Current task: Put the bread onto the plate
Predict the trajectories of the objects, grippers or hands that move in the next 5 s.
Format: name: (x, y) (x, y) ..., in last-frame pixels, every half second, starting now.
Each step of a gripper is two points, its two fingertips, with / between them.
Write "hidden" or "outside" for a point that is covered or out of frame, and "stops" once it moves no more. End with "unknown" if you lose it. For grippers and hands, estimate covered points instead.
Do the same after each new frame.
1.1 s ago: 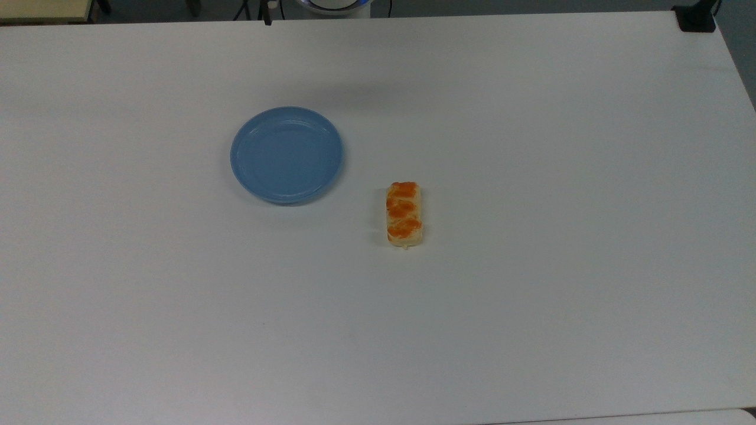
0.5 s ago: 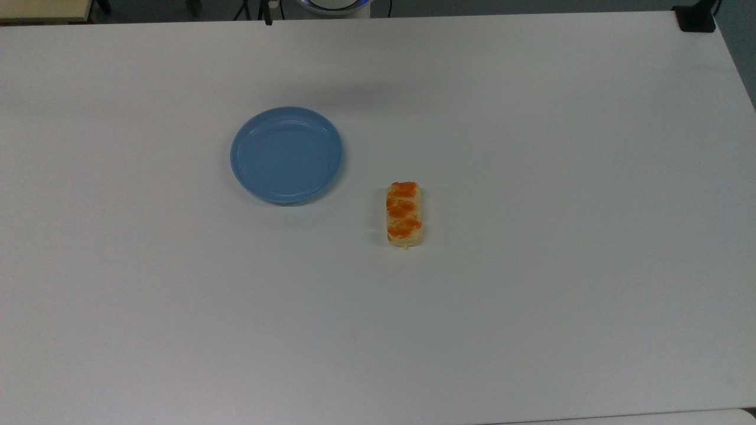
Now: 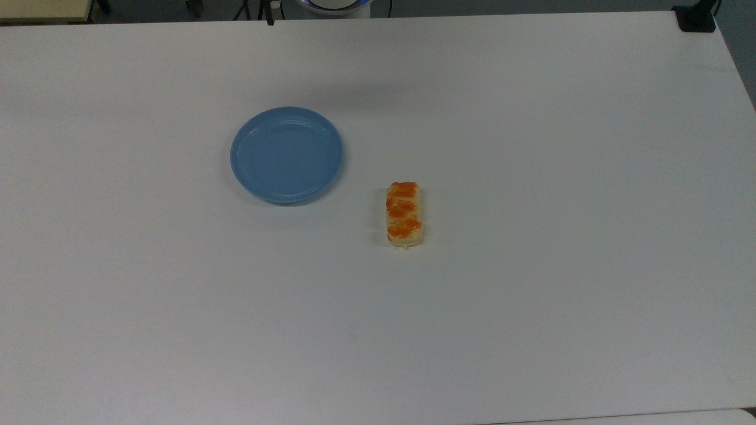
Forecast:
golden bread roll: (404, 214) (404, 214) (404, 214) (404, 214) (404, 214) (404, 214) (402, 214) (379, 195) (317, 141) (280, 147) (280, 161)
gripper: (197, 11)/(265, 20) (201, 15)/(269, 23) (247, 48)/(313, 51) (318, 124)/(377, 128) (350, 152)/(405, 155) (369, 186)/(420, 195) (378, 203)/(416, 212) (385, 195)/(392, 197) (303, 124)/(310, 125) (272, 134)/(279, 135) (273, 152)/(283, 153)

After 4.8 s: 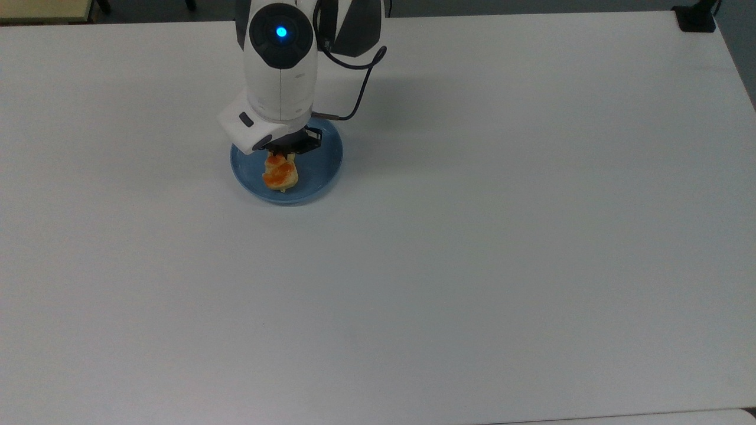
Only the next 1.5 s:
gripper: (275, 150)/(282, 151) (252, 146)/(290, 152) (217, 69)/(273, 90) outside

